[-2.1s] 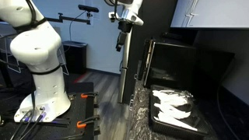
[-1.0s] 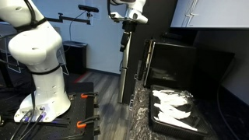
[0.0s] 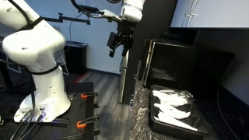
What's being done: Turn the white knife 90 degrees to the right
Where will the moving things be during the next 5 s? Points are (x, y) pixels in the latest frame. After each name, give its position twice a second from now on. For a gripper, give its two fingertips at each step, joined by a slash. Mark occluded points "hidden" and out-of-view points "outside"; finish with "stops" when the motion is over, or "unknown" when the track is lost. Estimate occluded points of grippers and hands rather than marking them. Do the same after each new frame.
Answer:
gripper: (113, 57)/(124, 56) (111, 56)/(123, 56) (113, 65)/(129, 64) (107, 82)/(129, 79) (106, 88)/(129, 84) (111, 95)/(133, 90) (120, 128)/(141, 118) outside/(146, 133) outside/(151, 137) outside/(149, 138) outside

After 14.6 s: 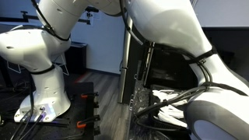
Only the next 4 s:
gripper: outside outside outside outside outside outside outside (159, 138)/(180, 134) (150, 134)/(169, 127)

